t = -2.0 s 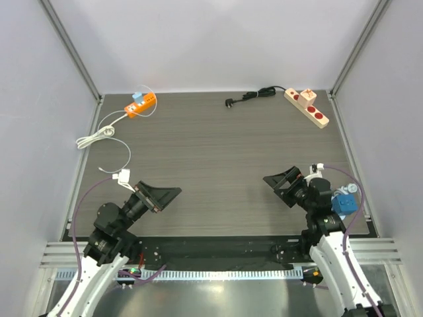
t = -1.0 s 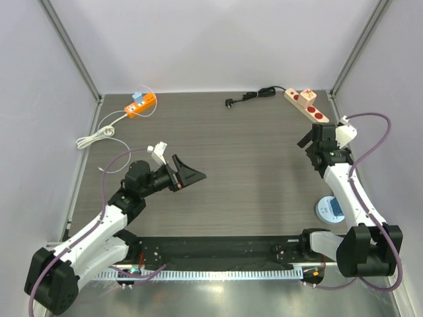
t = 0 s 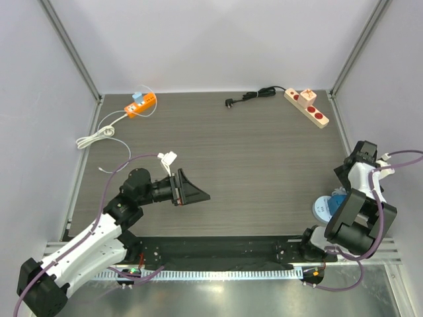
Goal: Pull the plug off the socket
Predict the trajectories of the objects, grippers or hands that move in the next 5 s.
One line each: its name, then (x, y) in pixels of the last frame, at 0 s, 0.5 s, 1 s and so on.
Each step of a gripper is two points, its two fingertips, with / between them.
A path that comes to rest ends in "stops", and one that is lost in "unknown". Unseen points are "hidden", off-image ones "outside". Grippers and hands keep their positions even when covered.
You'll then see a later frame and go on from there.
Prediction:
blue cube plug: (339, 204) (313, 197) (275, 192) (268, 192) (269, 192) hidden hidden (264, 192) (262, 191) (259, 192) hidden
round light-blue socket: (326, 209) (299, 200) (263, 192) (258, 195) (259, 197) hidden (257, 197) (255, 194) (253, 192) (243, 194) (227, 199)
robot's left gripper: (203, 197)/(209, 196) (200, 197)/(207, 195) (203, 198)/(212, 193) (227, 209)/(238, 208) (250, 193)/(269, 200) (261, 190)/(282, 203) (258, 184)/(279, 194) (257, 184)/(275, 191) (259, 184)/(273, 191) (248, 187)/(262, 195) (227, 196)/(236, 209)
robot's right gripper: (342, 180)/(354, 201) (310, 175)/(322, 195) (270, 178)/(287, 192) (260, 177)/(281, 185) (288, 158)/(307, 172) (293, 169)/(309, 185) (289, 168)/(304, 182) (283, 169)/(297, 183) (279, 171)/(293, 184) (276, 170)/(290, 182) (257, 175)/(271, 182)

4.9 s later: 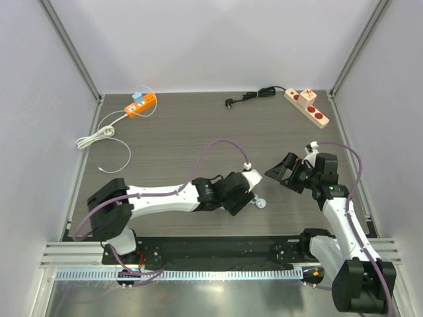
round light-blue socket: (227, 199) hidden (215, 194) hidden (214, 199) (214, 199) (214, 199) (214, 199) (216, 198) (219, 193) (227, 193)
robot's left gripper: (230, 193)/(240, 205) (225, 196)/(231, 211) (224, 197)/(229, 212) (218, 193)/(227, 206) (212, 173)/(236, 182) (204, 190)/(227, 181) (210, 203)/(230, 189) (209, 201)/(226, 186) (210, 205)/(226, 193) (210, 199)/(225, 195) (215, 197)/(229, 198)
robot's right gripper: (266, 173)/(280, 182) (240, 180)/(253, 185) (226, 184)/(236, 189) (230, 184)/(243, 189) (233, 185)/(248, 190) (243, 179)/(261, 184) (245, 180)/(263, 185) (245, 181)/(263, 186) (245, 184)/(263, 188) (241, 185)/(259, 188) (234, 183)/(249, 188)

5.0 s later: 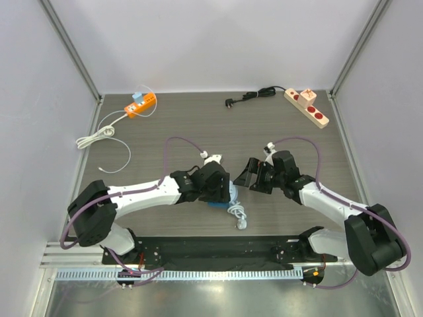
blue cube plug: (219, 197) (226, 197) (225, 195) (223, 190) (200, 184) (179, 181) (174, 180) (171, 167) (172, 162) (179, 167) (180, 174)
round light-blue socket: (227, 193) (237, 192) (237, 188) (243, 189) (244, 190) (243, 189) (238, 183) (238, 164) stops
robot's left gripper: (215, 197)/(229, 198) (224, 196)/(237, 198) (223, 194)/(236, 197) (220, 187)/(232, 189) (201, 178)/(214, 178) (170, 182)/(183, 177) (166, 185)/(177, 176) (167, 170)/(177, 161) (167, 164)/(180, 153) (161, 155)/(177, 142) (161, 164)/(176, 152)
robot's right gripper: (234, 183)/(249, 188) (230, 188)/(243, 193) (232, 186)/(237, 188) (239, 185)/(244, 186) (244, 186)/(250, 187) (242, 187)/(247, 188) (237, 183)/(242, 184) (238, 160)/(243, 162) (235, 156)/(244, 160) (236, 157)/(253, 163) (244, 152)/(263, 158)

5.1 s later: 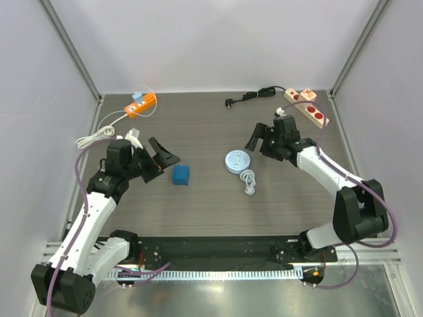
beige power strip with red sockets: (307, 108) (307, 108) (307, 108) (307, 108) (306, 109) (300, 113) (295, 116) (294, 116) (290, 120) (272, 148) (270, 154)
pink cube plug: (307, 98) (307, 98) (307, 98) (307, 98) (307, 98) (303, 103) (300, 104) (299, 104) (296, 108) (276, 137) (274, 144)
robot's left gripper: (164, 170)/(179, 159) (174, 184)/(184, 174) (178, 171)/(187, 160) (182, 167)/(193, 156) (183, 168)/(194, 158) (183, 167)/(194, 158) (182, 165)/(192, 157) (181, 167)/(192, 158) (183, 170)/(195, 162) (204, 172)/(218, 164) (233, 154)/(249, 149)
robot's right gripper: (247, 147)/(266, 154) (275, 133)/(293, 147) (320, 133)/(335, 150) (321, 109)/(333, 123) (318, 111)/(326, 119) (308, 123)/(313, 129) (281, 131)/(296, 140) (283, 128)/(298, 134) (283, 133)/(293, 136) (264, 165)/(275, 168) (261, 165)/(278, 170)

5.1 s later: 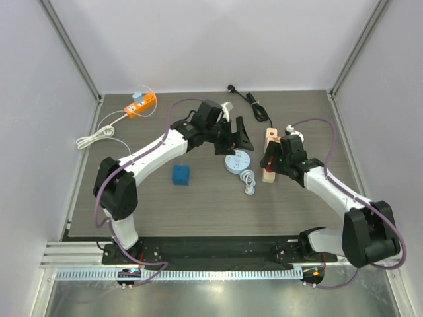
beige power strip with red sockets: (270, 155) (270, 155) (270, 155) (270, 155) (270, 155) (272, 160) (279, 162) (282, 165) (280, 165) (288, 166) (292, 168)
pink cube plug: (274, 145) (274, 145) (274, 145) (274, 145) hidden (270, 151) (274, 152) (277, 155) (274, 156) (284, 155) (286, 157)
robot's left gripper: (236, 153)/(253, 148) (259, 144)/(279, 144) (262, 145)/(283, 147) (262, 148)/(282, 151) (265, 147)/(279, 148) (263, 153)/(276, 153) (269, 158)/(282, 157) (271, 159)/(283, 158) (267, 160)/(278, 159) (270, 147)/(270, 147) (274, 142)/(289, 141)
robot's right gripper: (262, 163)/(279, 168) (294, 169)/(305, 180) (289, 172)/(299, 181) (288, 171)/(298, 180) (279, 173)/(292, 182) (271, 165)/(283, 175) (272, 170)/(281, 177) (275, 172)/(280, 176) (274, 174)/(278, 178) (286, 172)/(290, 177) (281, 174)/(286, 179)

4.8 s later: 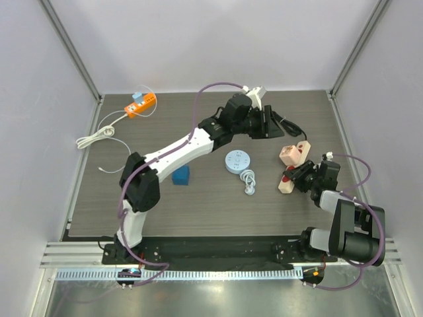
beige power strip with red sockets: (295, 167) (286, 169) (283, 170) (282, 169) (279, 165) (274, 163) (272, 157) (284, 164) (282, 167) (275, 168) (272, 167)
pink cube plug: (290, 156) (280, 158) (277, 159) (276, 159) (273, 155) (267, 155) (266, 148) (260, 151) (232, 143) (196, 150) (182, 156)
robot's left gripper: (275, 134)/(283, 134) (271, 154)/(288, 155) (270, 160)/(287, 160) (275, 160)/(286, 159) (269, 157)/(280, 155) (264, 157)/(275, 155) (261, 150)/(274, 148) (257, 154)/(269, 153) (247, 145)/(259, 144) (183, 148)/(197, 149) (175, 154)/(189, 154)
robot's right gripper: (285, 173)/(289, 178) (275, 176)/(280, 180) (274, 176)/(279, 180) (275, 176)/(279, 180) (272, 174)/(276, 178) (270, 174)/(274, 177) (267, 166)/(272, 168) (270, 169)/(275, 173) (279, 174)/(284, 178) (267, 176)/(272, 179) (266, 176)/(271, 179)

